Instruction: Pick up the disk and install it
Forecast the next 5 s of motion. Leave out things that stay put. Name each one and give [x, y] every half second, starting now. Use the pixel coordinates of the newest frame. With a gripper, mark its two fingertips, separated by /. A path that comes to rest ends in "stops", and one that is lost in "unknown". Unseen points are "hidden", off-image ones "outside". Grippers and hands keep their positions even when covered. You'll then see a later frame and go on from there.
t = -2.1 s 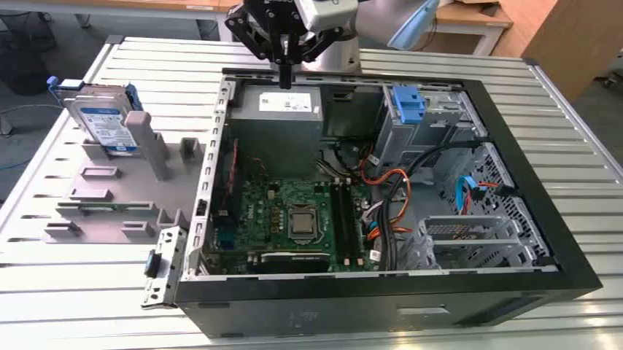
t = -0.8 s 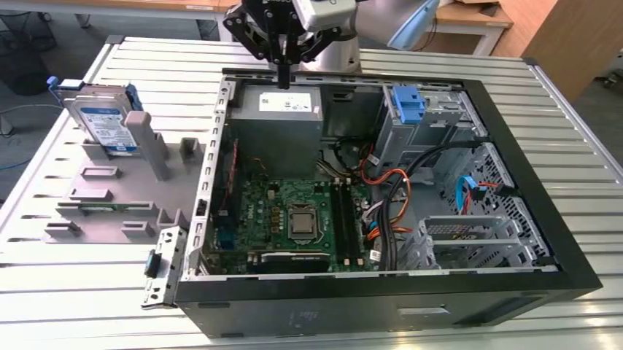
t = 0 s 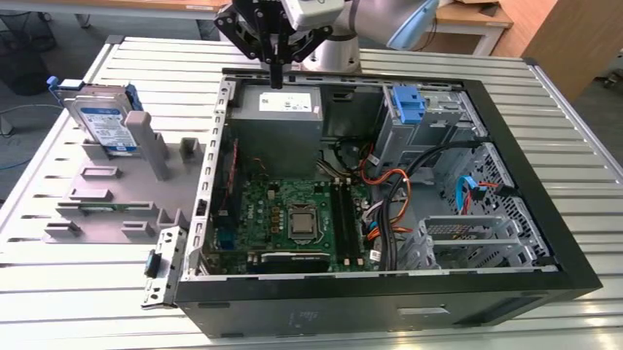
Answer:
black robot gripper: [274, 87]/[279, 87] [273, 87]/[279, 87] [271, 87]/[277, 87] [266, 87]/[272, 87] [262, 87]/[267, 87] [257, 87]/[263, 87] [251, 87]/[257, 87] [244, 87]/[250, 87] [237, 87]/[243, 87] [229, 87]/[235, 87] [221, 86]/[227, 86]

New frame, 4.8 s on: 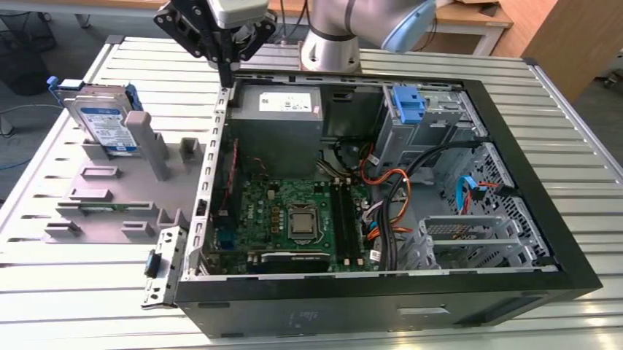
black robot gripper: [224, 87]/[230, 87] [217, 86]/[223, 86] [210, 86]/[216, 86] [203, 86]/[209, 86] [197, 86]/[202, 86] [190, 86]/[195, 86] [182, 86]/[188, 86] [175, 86]/[181, 86] [167, 85]/[173, 85] [160, 85]/[166, 85] [156, 85]/[162, 85]

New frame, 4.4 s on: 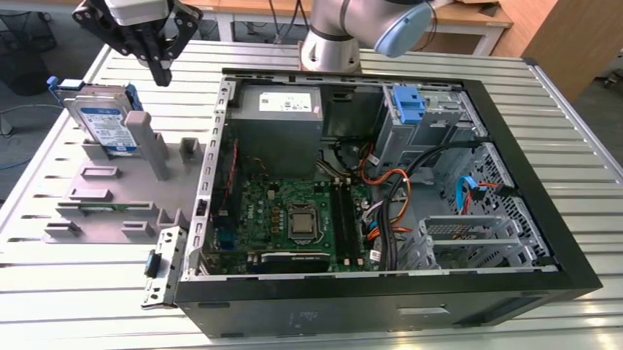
black robot gripper: [161, 85]/[166, 85] [157, 85]/[163, 85] [153, 85]/[159, 85] [149, 85]/[155, 85] [146, 85]/[151, 85] [144, 85]/[149, 85] [143, 85]/[149, 85] [142, 85]/[148, 85] [140, 85]/[146, 85] [136, 86]/[142, 86] [131, 86]/[137, 86]

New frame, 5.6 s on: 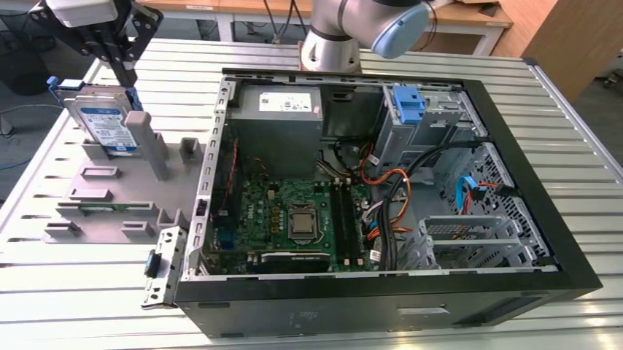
black robot gripper: [126, 87]/[131, 87] [124, 87]/[130, 87] [122, 87]/[128, 87] [118, 87]/[124, 87] [115, 87]/[120, 87] [111, 87]/[117, 87] [107, 87]/[113, 87] [102, 88]/[108, 88] [97, 88]/[103, 88] [92, 88]/[97, 88] [90, 87]/[96, 87]

